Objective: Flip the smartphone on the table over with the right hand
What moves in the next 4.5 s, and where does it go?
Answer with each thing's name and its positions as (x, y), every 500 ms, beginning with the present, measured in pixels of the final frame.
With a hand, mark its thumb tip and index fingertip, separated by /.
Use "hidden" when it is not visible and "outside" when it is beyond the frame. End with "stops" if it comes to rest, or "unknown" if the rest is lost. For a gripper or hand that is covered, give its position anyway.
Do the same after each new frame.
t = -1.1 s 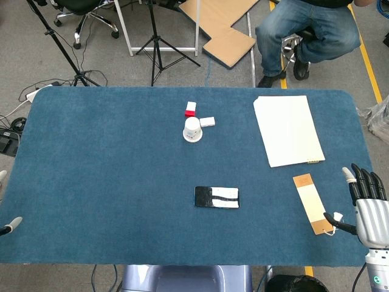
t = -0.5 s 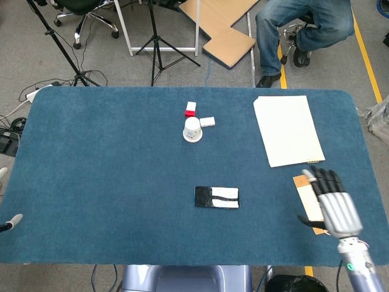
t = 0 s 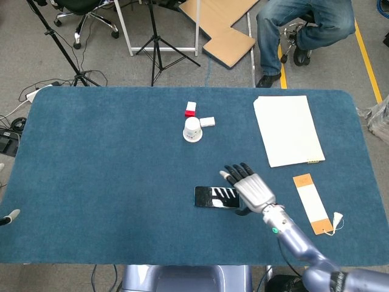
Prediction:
light blue smartphone: (217, 197) (217, 197) (217, 197) (217, 198) (214, 199) (208, 191) (201, 200) (202, 206) (209, 207) (209, 207)
left robot hand: (18, 211)/(3, 165) (18, 210)/(3, 164) (19, 210)/(4, 164) (18, 210)/(3, 164) (19, 211)/(4, 165) (22, 212)/(8, 166) (23, 212)/(10, 166) (25, 212)/(12, 166) stops
right robot hand: (236, 212)/(221, 173) (217, 212)/(199, 180) (209, 212)/(191, 186) (208, 211)/(194, 186) (204, 210)/(193, 183) (199, 197)/(197, 168) (196, 194)/(195, 173) (199, 196)/(197, 176) (205, 197)/(204, 171) (227, 191)/(226, 153)

